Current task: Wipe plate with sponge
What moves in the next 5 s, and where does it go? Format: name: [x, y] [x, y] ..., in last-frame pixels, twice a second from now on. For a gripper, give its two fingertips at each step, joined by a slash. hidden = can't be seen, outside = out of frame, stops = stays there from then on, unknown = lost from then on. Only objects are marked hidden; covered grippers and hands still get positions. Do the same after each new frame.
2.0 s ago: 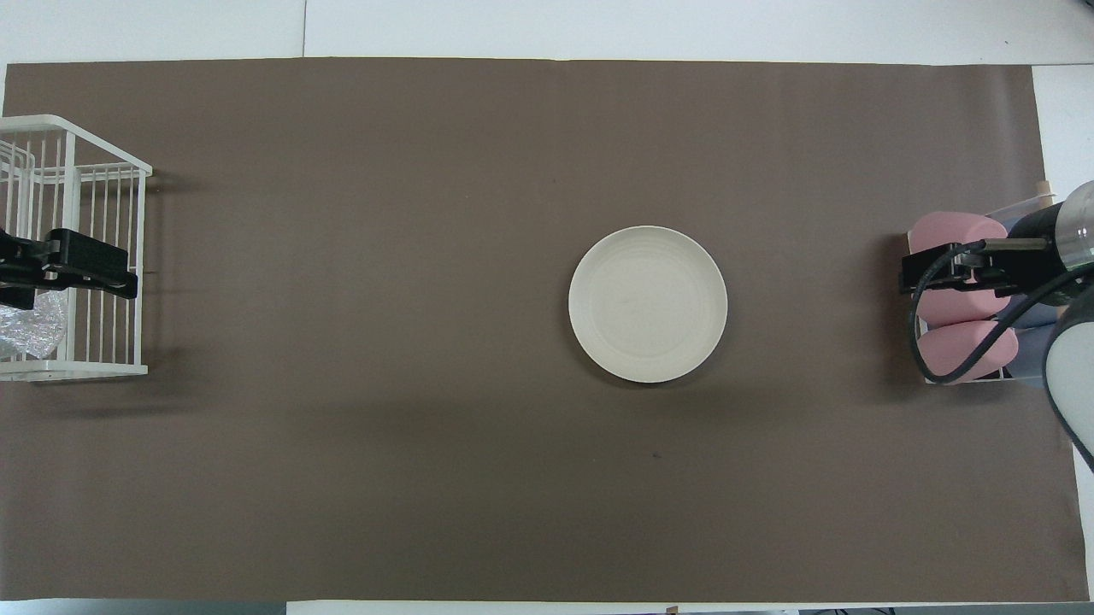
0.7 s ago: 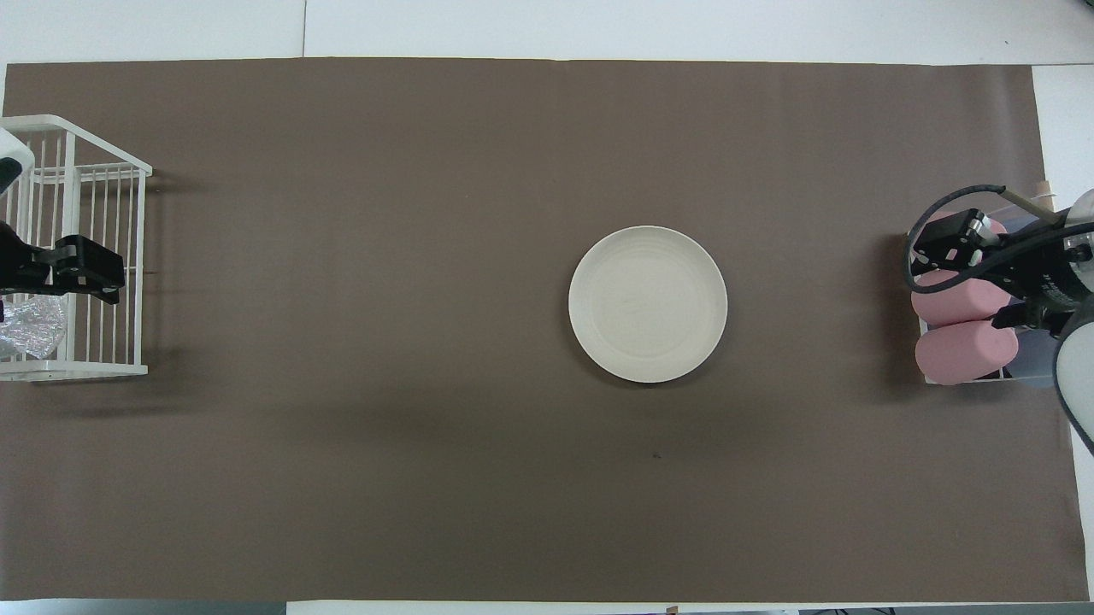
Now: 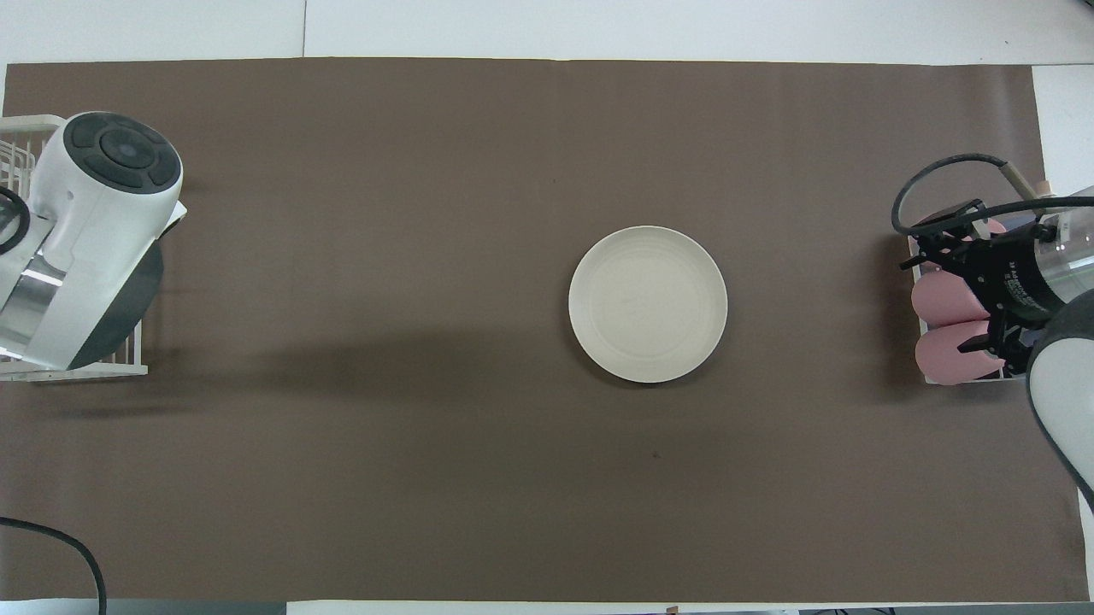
silver mesh sponge: hidden hidden hidden hidden hidden hidden [108, 311] [293, 313] [410, 356] [485, 384] [499, 408]
robot's left gripper: [98, 306]/outside [107, 319]/[14, 320] [93, 327]/[8, 328] [71, 337]/[18, 339] [44, 339]/[41, 339] [50, 311]/[47, 311] [159, 300]/[156, 301] [266, 316]/[265, 317] [365, 379]/[365, 380] [445, 397]/[444, 397] [462, 422]/[462, 422]
robot's right gripper: [965, 340]/[910, 265] [970, 340]/[916, 263] [972, 341]/[919, 264] [921, 349]/[883, 265] [828, 372]/[801, 282] [757, 385]/[735, 293] [717, 397]/[701, 303] [692, 395]/[678, 305] [679, 410]/[662, 321] [598, 427]/[590, 335] [534, 449]/[521, 361]

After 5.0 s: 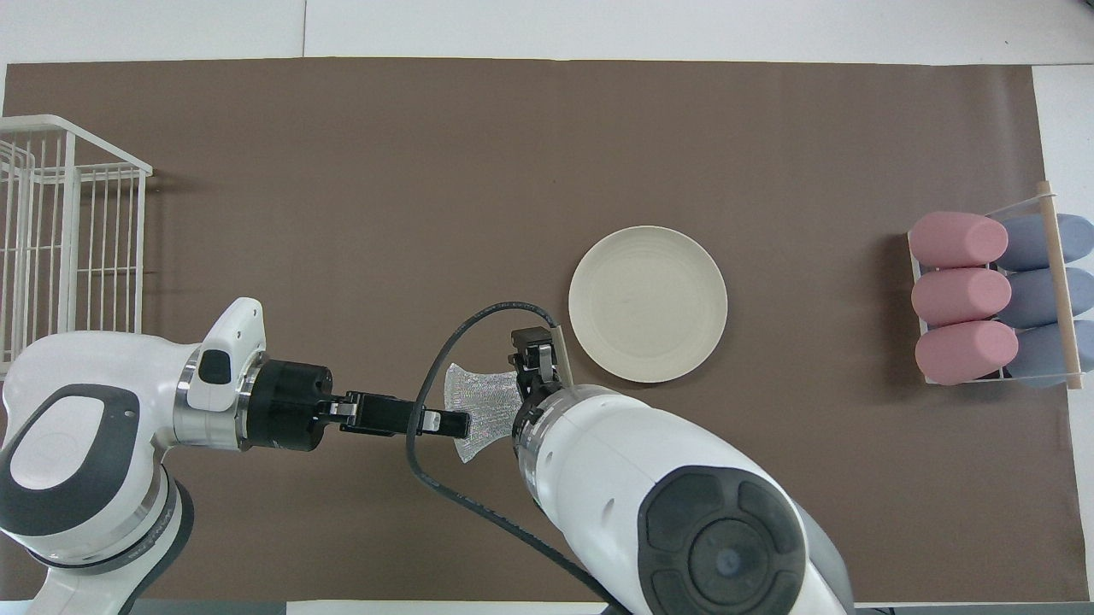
silver mesh sponge: [499, 408] [499, 414] [498, 414] [547, 376] [612, 321] [624, 309] [618, 325] [632, 323] [659, 312] [668, 308] [641, 320]
robot's left gripper: [462, 422]/[462, 422] [462, 429]/[462, 429] [461, 430]/[461, 430] [461, 438]/[460, 439] [414, 440]/[399, 443] [353, 415]/[317, 425] [309, 407]/[255, 417] [262, 398]/[195, 406] [238, 395]/[164, 400] [204, 392]/[123, 396] [167, 388]/[78, 391]
robot's right gripper: [534, 449]/[521, 361] [528, 430]/[520, 373] [523, 406]/[522, 394] [578, 365]/[576, 356] [629, 303]/[627, 295] [650, 294]/[647, 287] [637, 313]/[634, 306] [632, 315]/[629, 309] [683, 293]/[679, 288] [687, 291]/[684, 286] [646, 306]/[643, 300]

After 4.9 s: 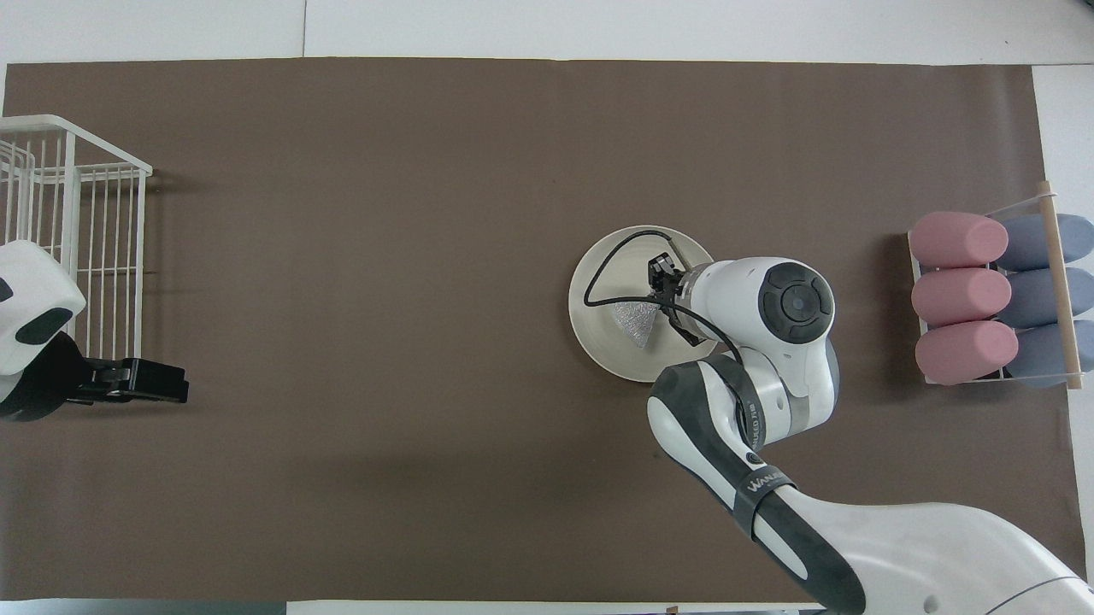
silver mesh sponge: [646, 318] [627, 328] [628, 327] [650, 316] [640, 321] [606, 327] [579, 308] [513, 303] [473, 302] stops
robot's left gripper: [177, 392]/[90, 395] [130, 383]/[32, 386] [113, 333]/[12, 339] [125, 311]/[26, 320] [143, 308]/[47, 321] [144, 307]/[47, 319] [140, 305]/[43, 317] [139, 305]/[41, 317] [140, 309]/[44, 322] [229, 327]/[183, 364] [369, 301]/[346, 349]
robot's right gripper: [659, 301]/[655, 295] [635, 312]/[632, 306] [630, 315]/[627, 309] [684, 291]/[680, 286] [649, 306]/[646, 300] [623, 317]/[620, 311] [609, 285]/[606, 278] [500, 287]/[500, 278] [498, 301]/[497, 293] stops

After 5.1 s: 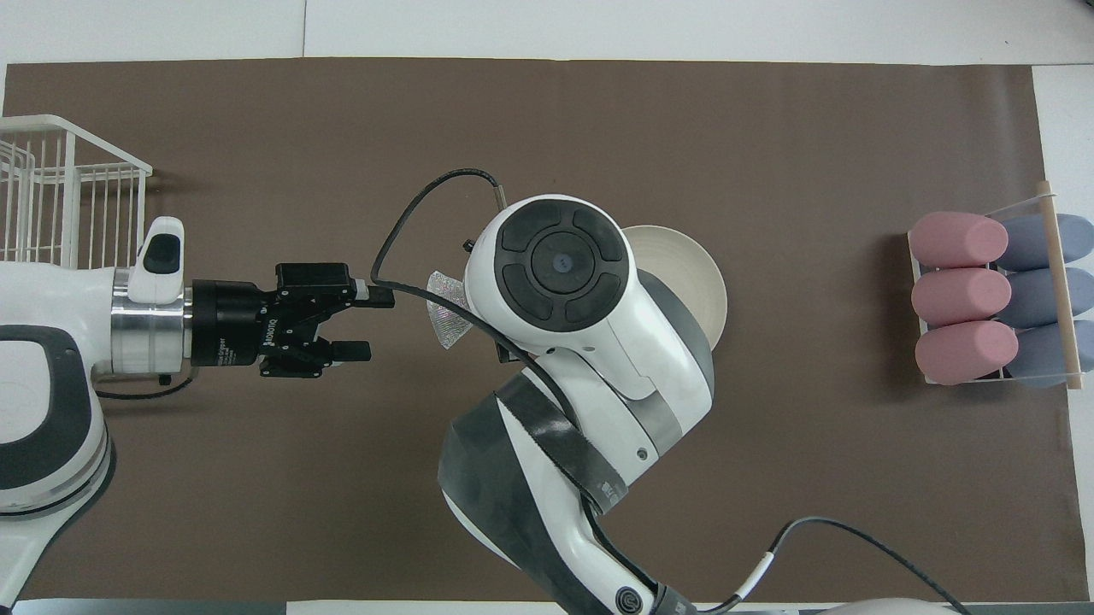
silver mesh sponge: [475, 304] [475, 304] [475, 304] [479, 308] [482, 309] [484, 307] [469, 310] [420, 323] [347, 333] [258, 335] [181, 338]
robot's left gripper: [383, 297]/[361, 347] [435, 274]/[416, 328] [452, 275]/[437, 330] [460, 298]/[456, 309] [462, 303]/[461, 307] [459, 301]/[458, 305] [444, 300]/[443, 304] [403, 308]/[401, 312] [329, 328]/[325, 330] [248, 321]/[243, 323] [141, 313]/[134, 314]
robot's right gripper: [499, 303]/[498, 294] [499, 303]/[498, 294] [499, 303]/[498, 294] [501, 303]/[500, 294] [508, 310]/[504, 284] [557, 315]/[528, 244] [669, 281]/[612, 226] [840, 248]/[758, 220] [967, 245]/[877, 238] [968, 232]/[877, 237] [999, 229]/[908, 240]

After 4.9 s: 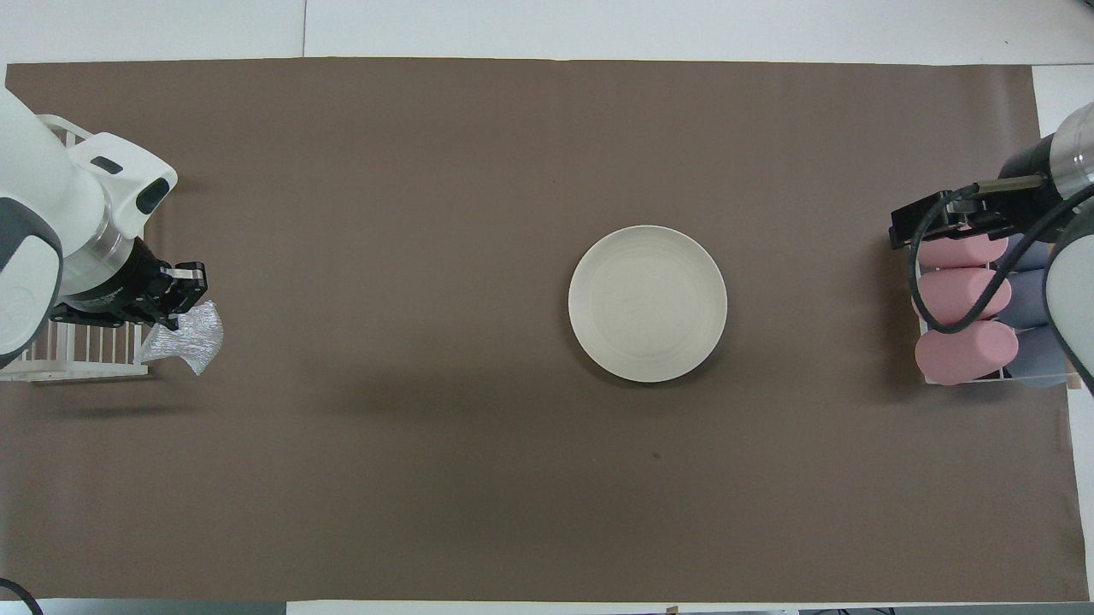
robot's left gripper: [169, 322]/[163, 323] [30, 269]/[22, 270] outside outside outside [4, 263]/outside [25, 270]/[20, 271] [46, 269]/[23, 274] [83, 264]/[2, 282] [99, 270]/[19, 291] [131, 259]/[52, 287]
robot's right gripper: [986, 228]/[895, 237] [995, 237]/[903, 251] [998, 247]/[907, 260] [1034, 248]/[941, 256] stops

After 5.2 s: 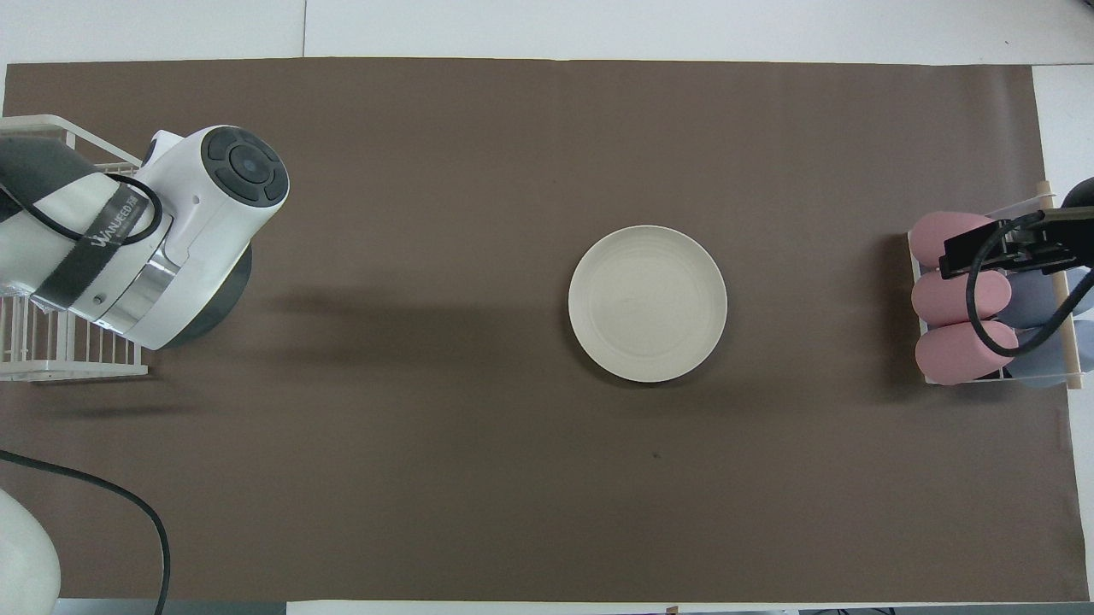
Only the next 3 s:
robot's left gripper: [142, 252]/[64, 284] [187, 233]/[113, 276] [199, 222]/[121, 269] [161, 273]/[65, 306] [165, 308]/[65, 333] [144, 306]/[46, 329] [147, 306]/[50, 328]

